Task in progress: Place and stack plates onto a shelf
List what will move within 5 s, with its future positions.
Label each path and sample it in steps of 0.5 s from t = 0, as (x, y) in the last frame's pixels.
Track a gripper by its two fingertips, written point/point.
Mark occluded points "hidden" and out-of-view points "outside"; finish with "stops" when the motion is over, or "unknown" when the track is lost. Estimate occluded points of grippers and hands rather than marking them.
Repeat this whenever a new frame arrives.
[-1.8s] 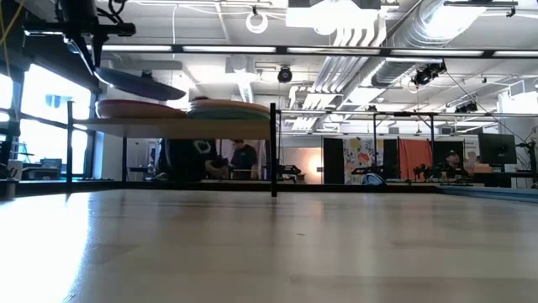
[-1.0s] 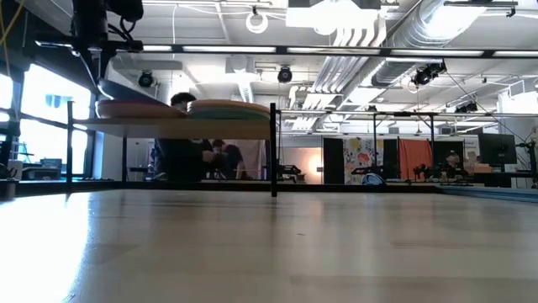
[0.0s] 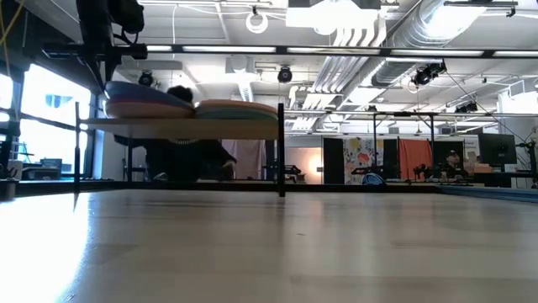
robot's left gripper: (106, 90)/(108, 90) (105, 90)/(107, 90) (101, 90)/(112, 90) (104, 85)/(115, 84) (100, 63)/(109, 59) (108, 30)/(112, 22) (105, 23)/(108, 15) stops
robot's right gripper: outside outside outside outside/(317, 0) (345, 23)/(345, 33) (408, 77)/(418, 82) (510, 102)/(534, 103) outside outside outside outside

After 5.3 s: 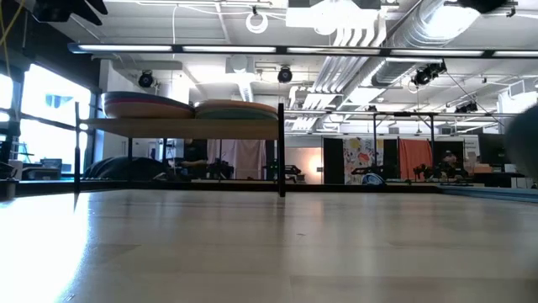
dark green plate: (534, 141) (437, 40) (279, 30) (230, 23) (205, 15) (209, 22) (219, 26) (223, 28) (222, 28) (220, 30) (205, 41)
robot's left gripper: (102, 25)/(106, 17) (107, 35)/(112, 28) (111, 41)/(118, 35) (110, 41)/(119, 35) (123, 34)/(132, 28) (156, 27)/(165, 19) (162, 38)/(171, 30) (166, 46)/(175, 39) (173, 48)/(174, 47) (172, 48)/(172, 48) (163, 53)/(164, 53)
robot's right gripper: outside outside outside (257, 14)/(257, 14) (246, 12)/(246, 12) (251, 16)/(251, 16) (267, 25)/(267, 25) (262, 25)/(262, 25) (261, 25)/(261, 25) (260, 26)/(258, 25) (272, 35)/(264, 29)

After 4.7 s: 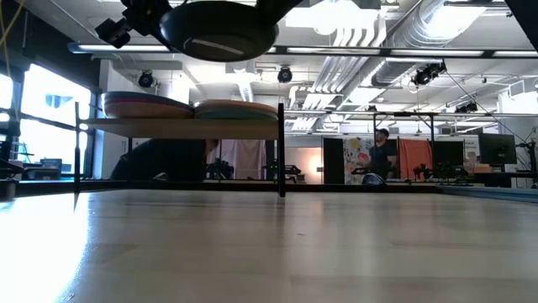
dark green plate: (219, 31) (195, 47) (171, 59) (148, 78) (150, 88) (149, 90) (149, 92) (149, 97) stops
robot's left gripper: (172, 49)/(172, 49) (154, 55)/(154, 54) (129, 58)/(129, 57) (105, 65)/(105, 65) (109, 75)/(110, 75) (109, 76)/(113, 76) (108, 76)/(118, 75) (105, 76)/(115, 75) (99, 78)/(109, 78) (111, 61)/(118, 59) (130, 29)/(133, 26)
robot's right gripper: (263, 30)/(258, 27) (280, 37)/(272, 31) (281, 41)/(274, 37) (281, 42)/(274, 38) (281, 42)/(274, 38) (281, 42)/(274, 38) (281, 42)/(273, 39) (281, 42)/(274, 39) (281, 42)/(274, 39) (293, 43)/(288, 47) (291, 75)/(291, 81)

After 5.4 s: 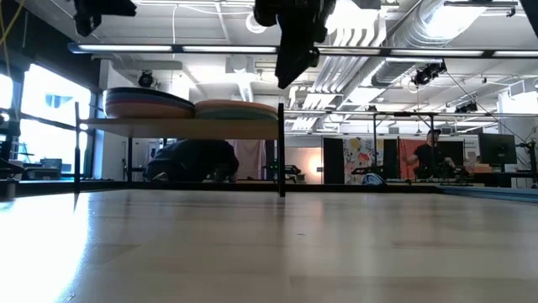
robot's left gripper: (138, 15)/(138, 12) (125, 34)/(123, 32) (138, 65)/(137, 63) (147, 80)/(146, 78) (150, 93)/(149, 91) (147, 95)/(148, 93) (146, 95)/(147, 93) (146, 95)/(147, 93) (146, 96)/(147, 94) (149, 112)/(150, 110) (149, 106)/(150, 104)
robot's right gripper: (278, 76)/(280, 86) (268, 42)/(270, 59) (286, 30)/(288, 49) (292, 38)/(294, 57) (294, 41)/(294, 57) (371, 32)/(364, 47) (422, 71)/(410, 85) (433, 108)/(420, 118) (428, 121)/(416, 130) stops

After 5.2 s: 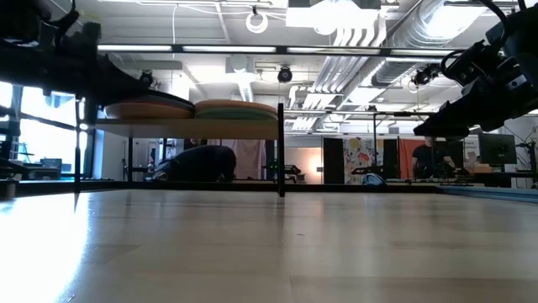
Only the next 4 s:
robot's left gripper: (149, 92)/(150, 90) (144, 73)/(144, 71) stops
robot's right gripper: (426, 122)/(415, 130) (425, 110)/(414, 119) (429, 67)/(417, 79) stops

